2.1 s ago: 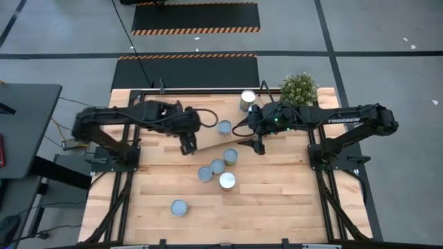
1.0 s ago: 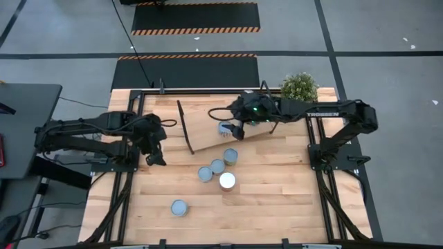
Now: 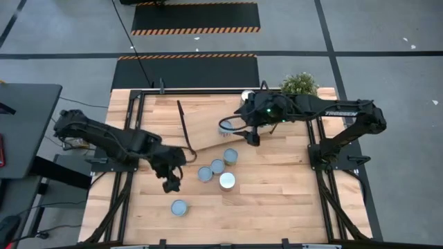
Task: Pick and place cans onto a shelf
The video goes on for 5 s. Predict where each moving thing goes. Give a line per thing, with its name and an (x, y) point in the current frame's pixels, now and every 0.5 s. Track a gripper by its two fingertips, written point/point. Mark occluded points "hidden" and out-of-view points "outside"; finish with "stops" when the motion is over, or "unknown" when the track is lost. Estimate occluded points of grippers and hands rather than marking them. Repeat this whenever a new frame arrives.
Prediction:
robot's left gripper: (174, 181)/(178, 191) (173, 195)/(179, 206) (166, 202)/(170, 215) (161, 217)/(165, 231) (175, 206)/(180, 218) (188, 179)/(190, 191) (185, 170)/(187, 179) (205, 166)/(210, 174) (211, 160)/(217, 167) (201, 170)/(207, 178) (200, 177)/(206, 184)
robot's right gripper: (233, 134)/(234, 114) (239, 151)/(238, 130) (242, 150)/(241, 129) (243, 147)/(242, 127) (245, 139)/(243, 118) (238, 137)/(238, 118) (236, 135)/(238, 116) (234, 141)/(236, 122) (246, 154)/(244, 134) (242, 167)/(237, 147) (241, 168)/(237, 148)

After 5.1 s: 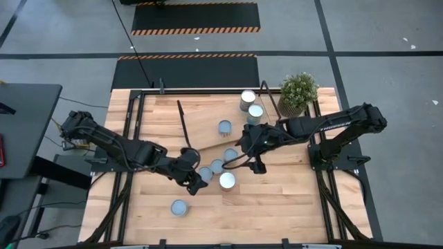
robot's left gripper: (201, 177)/(208, 184) (205, 174)/(212, 181) (194, 181)/(201, 188) (189, 177)/(196, 185) (188, 179)/(195, 187) (185, 182)/(193, 190) (188, 173)/(196, 181) (183, 167)/(184, 173) (164, 159)/(164, 164) (164, 162)/(166, 165) (168, 161)/(173, 165)
robot's right gripper: (239, 167)/(235, 147) (230, 171)/(226, 151) (233, 165)/(227, 146) (235, 157)/(228, 139) (236, 163)/(228, 145) (235, 164)/(227, 147) (232, 159)/(225, 140) (224, 140)/(222, 121) (227, 143)/(224, 124) (230, 143)/(225, 125) (235, 153)/(228, 135)

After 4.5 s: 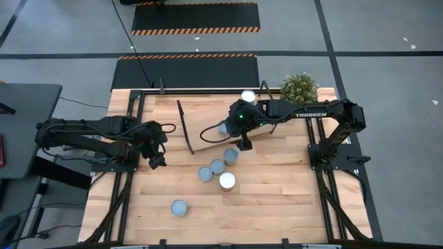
small blue can: (225, 129) (225, 129) (225, 129) hidden (233, 125) (238, 124) stops
robot's left gripper: (164, 162)/(166, 165) (168, 161)/(173, 165) (173, 160)/(178, 163) stops
robot's right gripper: (230, 143)/(225, 125) (235, 153)/(228, 135) (225, 146)/(220, 128) (211, 131)/(212, 113) (223, 126)/(226, 109) (222, 129)/(224, 113) (221, 154)/(216, 138) (231, 159)/(223, 143) (236, 162)/(226, 146) (237, 165)/(227, 150) (234, 160)/(228, 148)

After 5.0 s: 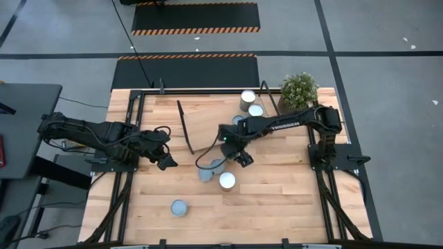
green-labelled can: (230, 154) (229, 139) (227, 124) (227, 125) (228, 127) (228, 127) (228, 127) hidden hidden hidden (228, 127)
robot's left gripper: (173, 161)/(178, 165) (173, 160)/(178, 165) (173, 160)/(178, 164) (173, 161)/(178, 164) (173, 160)/(178, 165) (171, 162)/(177, 167) (171, 162)/(177, 167) (173, 166)/(178, 171) (172, 184)/(178, 190) (167, 196)/(171, 203) (156, 198)/(161, 212)
robot's right gripper: (234, 160)/(228, 148) (225, 135)/(222, 122) (228, 130)/(226, 117) (228, 131)/(226, 117) (229, 132)/(227, 117) (232, 132)/(230, 116) (231, 131)/(229, 114) (230, 133)/(227, 115) (228, 162)/(221, 143) (219, 175)/(215, 155) (218, 184)/(219, 162)

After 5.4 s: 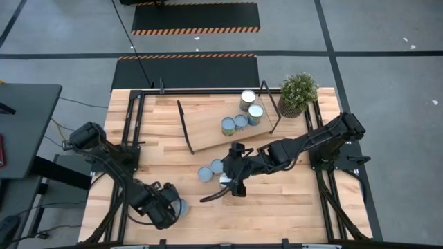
short grey-topped can: (205, 174) (205, 174) (205, 174) (205, 174) hidden hidden (205, 168) (207, 147) (214, 116) (219, 106) (223, 110)
robot's left gripper: (168, 202)/(173, 212) (173, 204)/(177, 209) (177, 204)/(179, 209) (174, 202)/(177, 206) (174, 203)/(176, 207) (174, 203)/(176, 207) (173, 203)/(176, 207) (173, 203)/(176, 207) (177, 195)/(180, 199) (181, 188)/(184, 191) (185, 181)/(188, 184)
robot's right gripper: (221, 183)/(222, 162) (213, 178)/(212, 158) (209, 177)/(207, 158) (201, 183)/(197, 164) (205, 183)/(200, 166) (208, 184)/(203, 168) (208, 180)/(204, 167) (206, 155)/(204, 141) (211, 119)/(212, 106) (219, 110)/(222, 99) (223, 115)/(224, 104)

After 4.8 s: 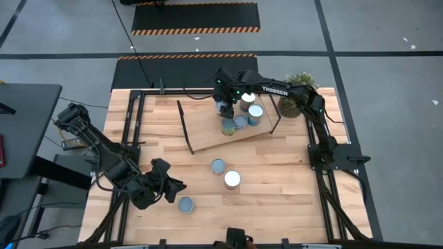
robot's left gripper: (183, 184)/(186, 186) (185, 180)/(189, 183) (184, 182)/(189, 186) (184, 182)/(188, 186) (183, 183)/(188, 187) (182, 186)/(187, 190) (179, 193)/(183, 199) (169, 199)/(174, 209) (167, 211)/(172, 219) (166, 215)/(171, 221) (173, 207)/(179, 212)
robot's right gripper: (221, 112)/(223, 101) (223, 118)/(224, 105) (223, 115)/(225, 101) (215, 116)/(217, 100) (216, 129)/(215, 113) (217, 124)/(216, 108) (214, 139)/(213, 123) (217, 170)/(216, 152) (218, 177)/(218, 159) (217, 165)/(219, 148) (220, 161)/(218, 143)

